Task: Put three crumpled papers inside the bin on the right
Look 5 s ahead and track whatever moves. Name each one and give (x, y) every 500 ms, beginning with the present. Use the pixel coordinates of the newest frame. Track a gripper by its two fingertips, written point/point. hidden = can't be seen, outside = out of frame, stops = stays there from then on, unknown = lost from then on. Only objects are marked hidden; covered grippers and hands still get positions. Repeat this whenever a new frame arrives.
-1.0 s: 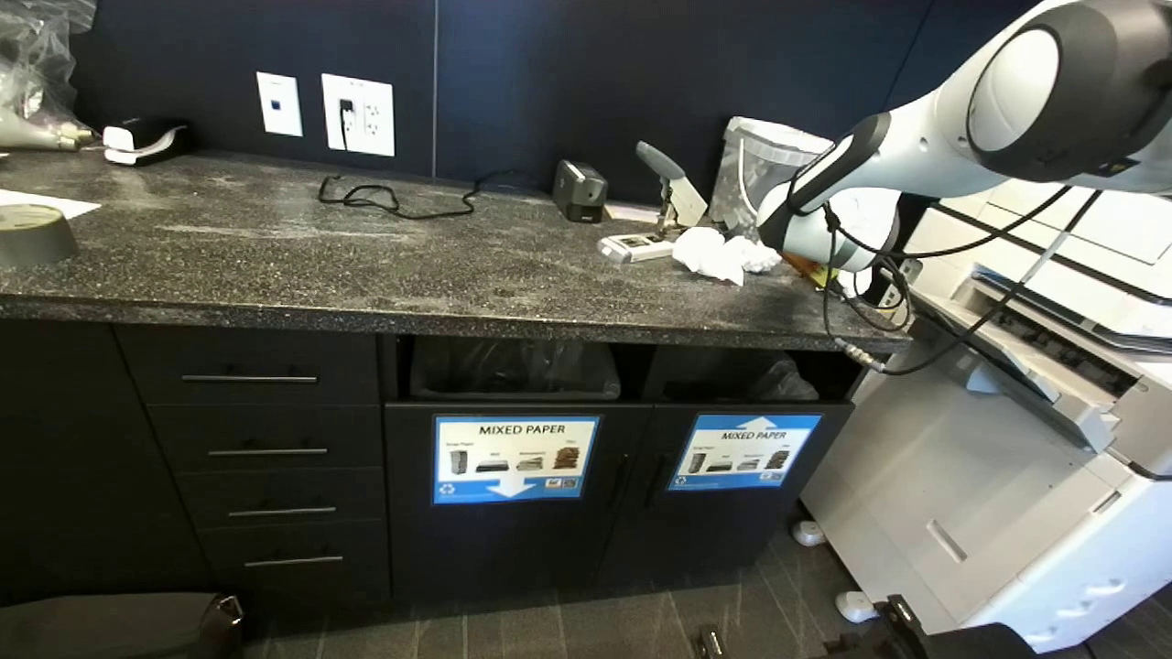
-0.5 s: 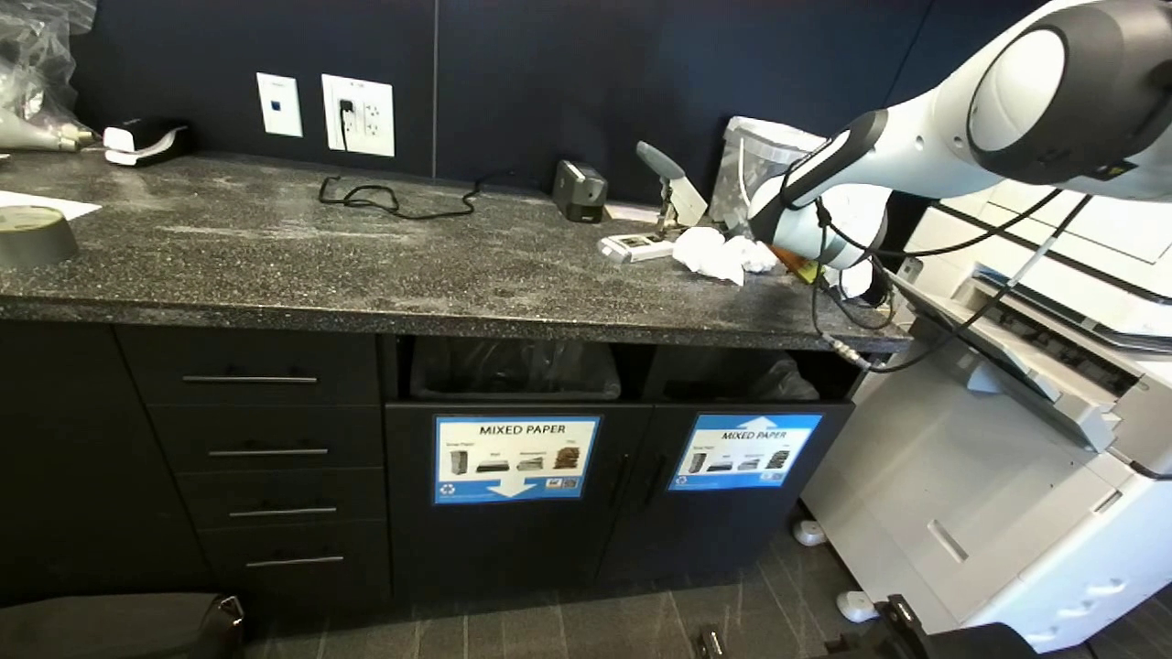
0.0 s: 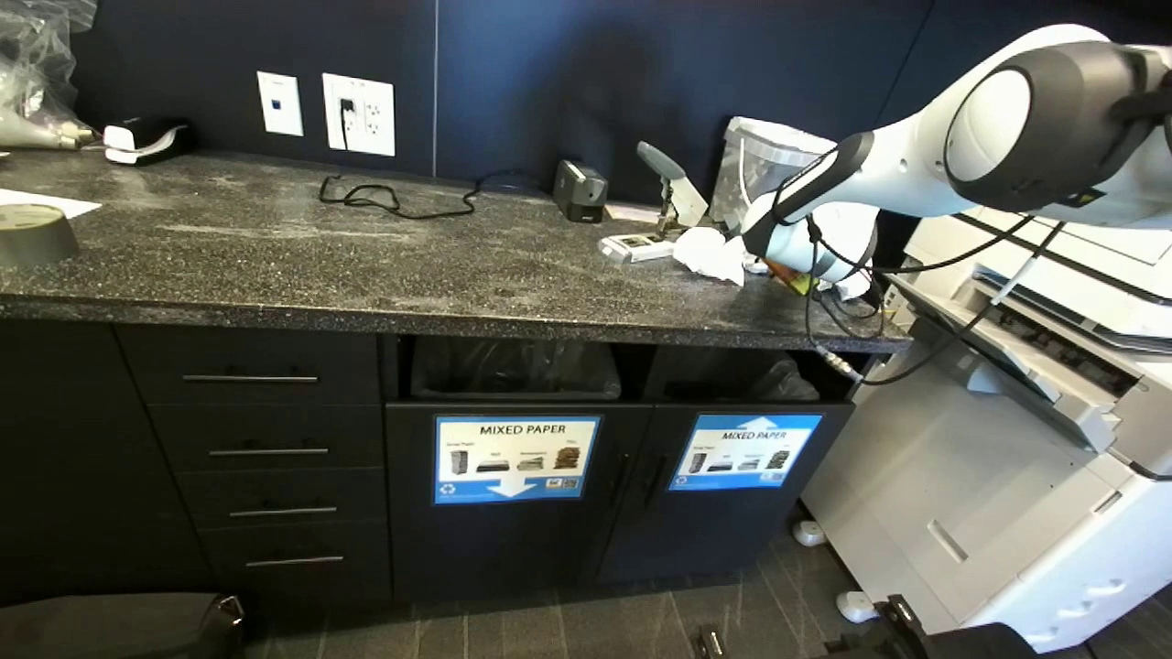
small crumpled white paper: (753, 256) (753, 256) (750, 257) (734, 263) (736, 282) (755, 315) (758, 333) (753, 343) (740, 377) stops
large crumpled white paper: (709, 254) (709, 254) (706, 254) (690, 255) stops
gripper: (775, 273)/(759, 260) (771, 267)/(767, 263) (770, 268)/(765, 265) (753, 270)/(747, 268) (764, 288)/(757, 289) (786, 313)/(779, 316) (785, 334)/(778, 336) (780, 350)/(773, 351) (767, 385)/(760, 386) (773, 379)/(765, 379) (765, 404)/(758, 403)

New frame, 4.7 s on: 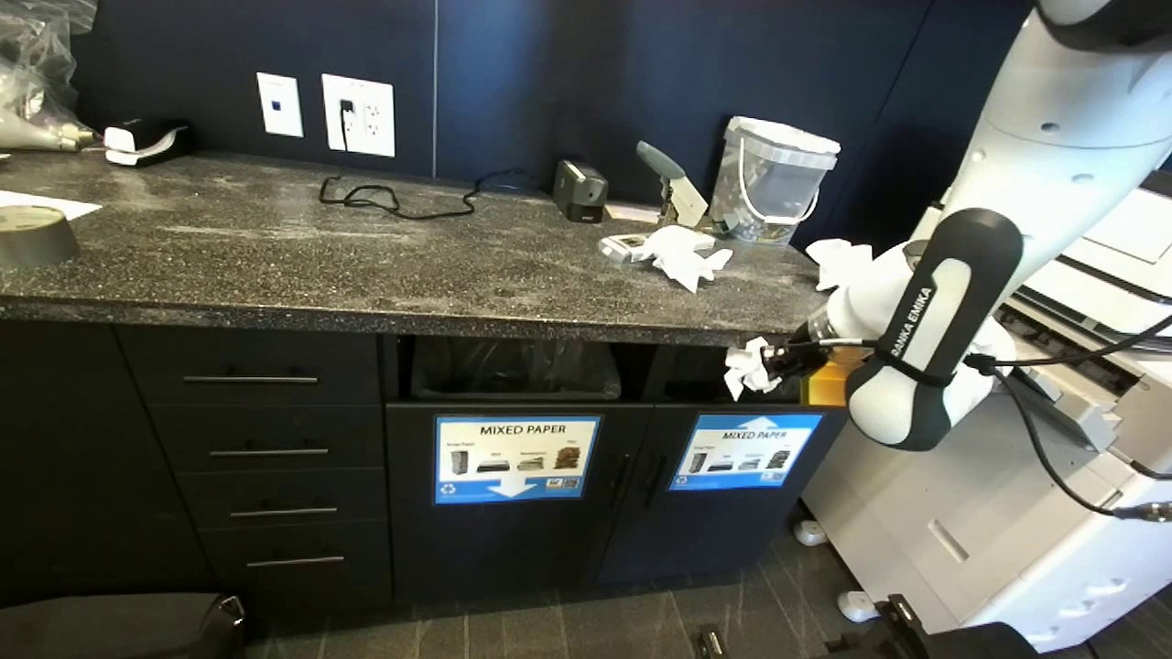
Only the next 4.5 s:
small crumpled white paper: (749, 368) (741, 369) (733, 370) (725, 372) hidden hidden hidden hidden hidden hidden
gripper: (776, 376)/(769, 376) (762, 411)/(755, 410) (760, 395)/(753, 394) (748, 385)/(741, 383) (744, 390)/(731, 385) (750, 393)/(714, 384) (760, 377)/(717, 374) (756, 371)/(711, 379) (775, 371)/(735, 390) (855, 343)/(815, 361)

